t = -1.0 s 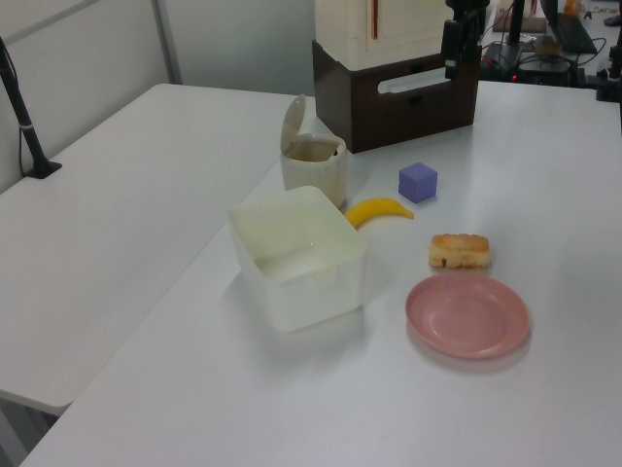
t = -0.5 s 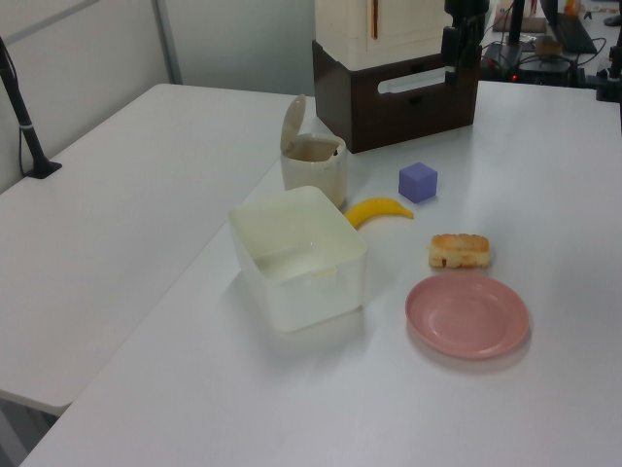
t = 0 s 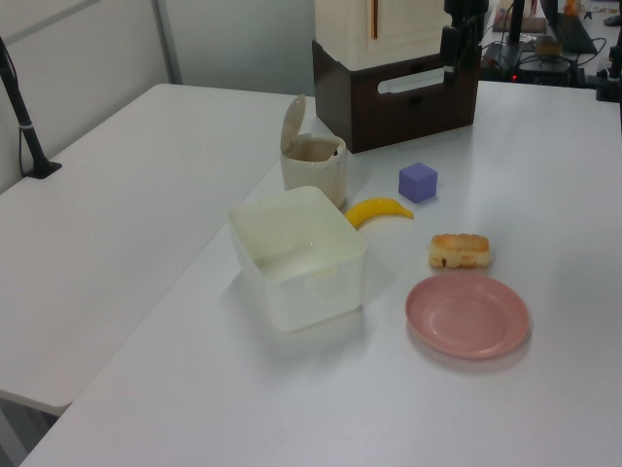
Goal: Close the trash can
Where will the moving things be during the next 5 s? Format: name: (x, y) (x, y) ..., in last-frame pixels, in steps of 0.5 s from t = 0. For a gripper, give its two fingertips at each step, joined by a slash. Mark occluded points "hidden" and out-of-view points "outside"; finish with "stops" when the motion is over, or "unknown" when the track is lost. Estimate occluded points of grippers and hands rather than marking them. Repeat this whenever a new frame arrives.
gripper: (467, 69)/(449, 84) (435, 76)/(429, 81) (368, 81)/(367, 81) (306, 86)/(305, 86) (291, 82)/(291, 82) (292, 103)/(292, 103) (315, 126)/(315, 126) (324, 146)/(324, 146) (337, 127)/(336, 127) (406, 103)/(397, 110) (472, 57)/(458, 75)

